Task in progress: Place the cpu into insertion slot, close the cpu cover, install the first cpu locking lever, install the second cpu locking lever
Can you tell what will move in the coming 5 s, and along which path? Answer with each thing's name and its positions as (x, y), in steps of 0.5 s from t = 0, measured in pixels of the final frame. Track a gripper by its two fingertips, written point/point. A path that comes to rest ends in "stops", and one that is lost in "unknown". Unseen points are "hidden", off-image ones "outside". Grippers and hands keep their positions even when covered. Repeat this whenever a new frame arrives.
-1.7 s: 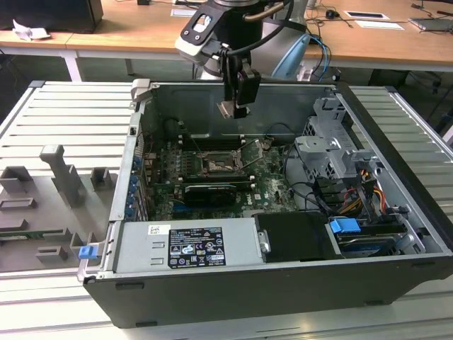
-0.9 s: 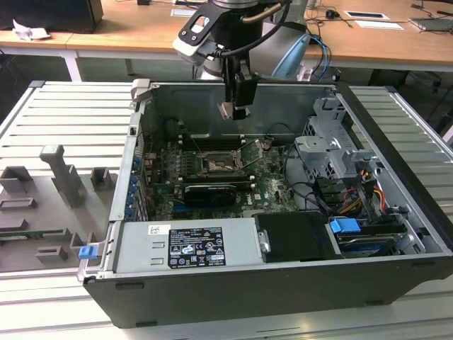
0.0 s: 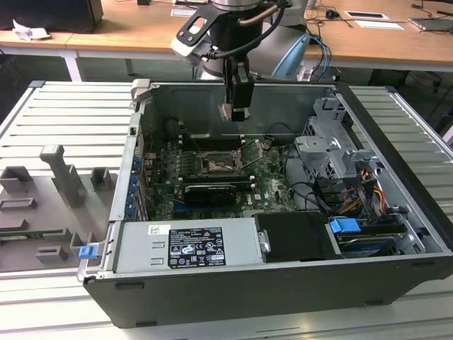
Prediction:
silver CPU chip: (234, 112) (234, 112) (234, 113) (234, 114) (234, 114) (234, 115) (234, 115) (234, 116) (234, 118) (234, 122) (233, 125)
gripper: (237, 124)/(232, 108) (237, 124)/(233, 109) (237, 125)/(233, 110) (236, 126)/(233, 111) (236, 127)/(233, 112) (236, 127)/(233, 112) (236, 128)/(233, 113) (236, 129)/(233, 114) (235, 130)/(233, 115) (235, 134)/(233, 119) (236, 137)/(234, 122)

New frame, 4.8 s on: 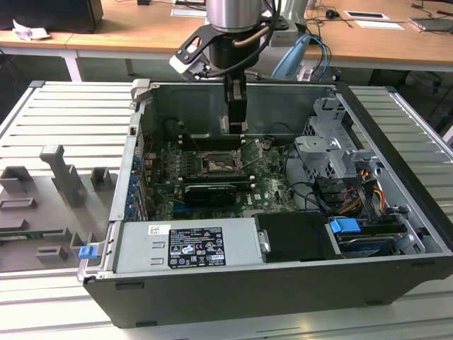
silver CPU chip: (234, 124) (233, 127) (233, 129) (233, 132) (232, 135) (232, 137) (232, 138) (232, 140) (231, 142) stops
gripper: (235, 136)/(233, 121) (235, 140)/(234, 124) (235, 143)/(233, 127) (234, 145)/(232, 130) (234, 147)/(232, 132) (234, 148)/(232, 133) (234, 150)/(231, 135) (234, 151)/(231, 136) (233, 153)/(231, 138) (232, 155)/(230, 140) (232, 157)/(230, 141)

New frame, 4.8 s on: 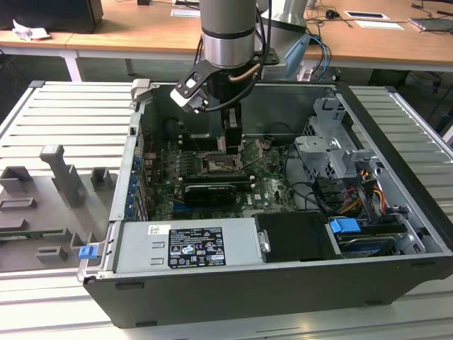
silver CPU chip: (230, 144) (229, 145) (228, 146) (227, 147) (226, 148) (222, 152) (220, 155) (219, 158) stops
gripper: (232, 156)/(230, 141) (232, 157)/(230, 142) (231, 158)/(229, 143) (228, 158)/(227, 143) (227, 159)/(225, 145) (222, 164)/(220, 149) (221, 167)/(219, 152) (221, 170)/(219, 155) stops

